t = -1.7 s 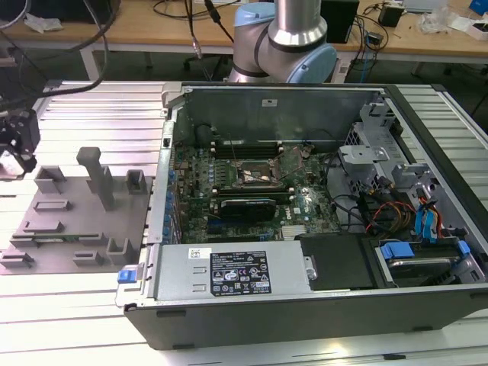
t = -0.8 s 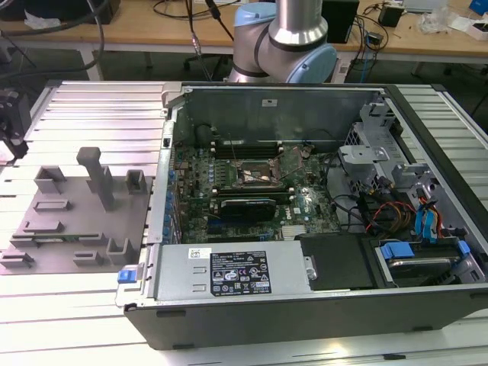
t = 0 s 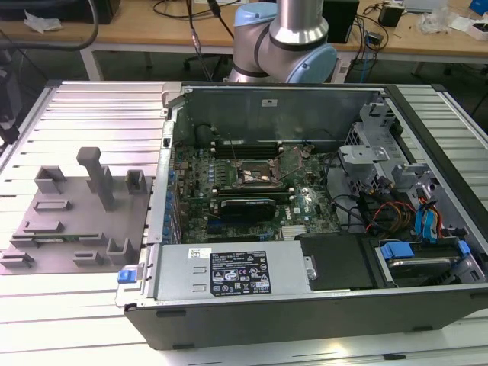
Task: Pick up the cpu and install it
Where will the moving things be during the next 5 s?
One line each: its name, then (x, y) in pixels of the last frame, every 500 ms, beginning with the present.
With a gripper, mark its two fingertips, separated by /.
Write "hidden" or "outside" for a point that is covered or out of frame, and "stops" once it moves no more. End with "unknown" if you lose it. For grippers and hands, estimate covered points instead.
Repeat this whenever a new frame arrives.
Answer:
square silver CPU: (0, 142) hidden hidden hidden hidden hidden hidden hidden (1, 115) (1, 113) (2, 111)
gripper: (12, 142)/outside (4, 130)/outside outside outside outside outside (8, 119)/outside (15, 119)/outside (18, 119)/outside (20, 119)/outside (22, 116)/outside

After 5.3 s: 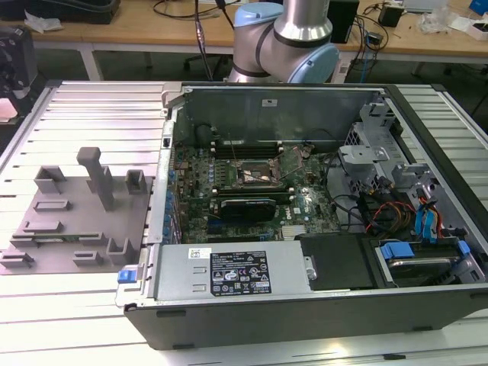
square silver CPU: (2, 110) (13, 110) (23, 111) (36, 111) (52, 111) (70, 111) (86, 111) (101, 111) (116, 111) (132, 110) (151, 110)
gripper: (25, 115)/outside (35, 114)/outside (50, 114)/(13, 114) (62, 114)/(25, 114) (80, 114)/(43, 114) (97, 114)/(60, 114) (109, 114)/(73, 114) (124, 114)/(89, 114) (137, 114)/(102, 114) (155, 114)/(120, 114) (170, 114)/(135, 114)

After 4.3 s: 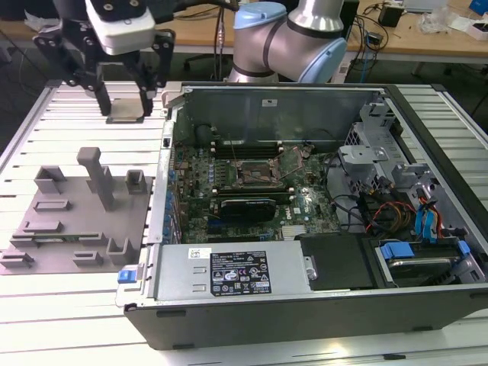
square silver CPU: (125, 111) (143, 110) (161, 110) (180, 110) (198, 110) (214, 110) (230, 110) (242, 110) (244, 114) (249, 118) (256, 122)
gripper: (146, 114)/(111, 114) (165, 114)/(130, 114) (179, 114)/(145, 114) (198, 114)/(163, 114) (218, 114)/(184, 114) (238, 114)/(204, 114) (252, 114)/(219, 114) (258, 114)/(224, 114) (259, 118)/(226, 117) (263, 122)/(230, 122) (270, 126)/(239, 126)

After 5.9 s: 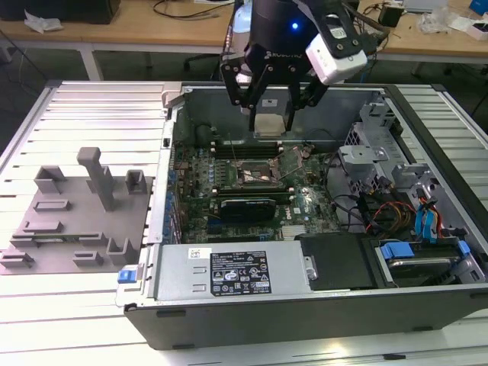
square silver CPU: (269, 125) (272, 130) (272, 134) (270, 136) (268, 137) (266, 139) (265, 141) (264, 142) (263, 143) stops
gripper: (284, 129)/(253, 129) (287, 134)/(257, 134) (286, 138)/(256, 138) (284, 140)/(255, 139) (282, 140)/(254, 140) (280, 143)/(252, 143) (277, 141)/(251, 141) (275, 141)/(250, 141) (274, 144)/(249, 144) stops

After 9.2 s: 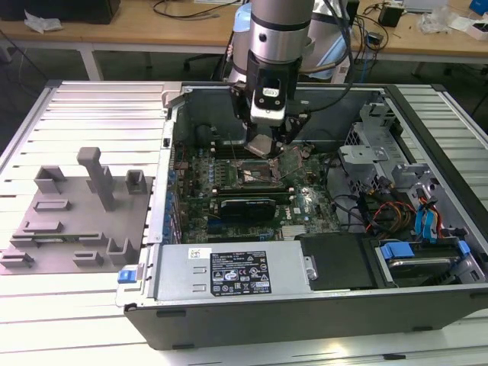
gripper: (272, 154)/(252, 142) (272, 154)/(253, 142) (271, 155)/(254, 141) (271, 156)/(255, 141) (270, 156)/(257, 141) (268, 157)/(259, 141) (268, 157)/(260, 141) (266, 158)/(261, 141) (265, 158)/(262, 141) (265, 162)/(262, 144) (265, 165)/(261, 148)

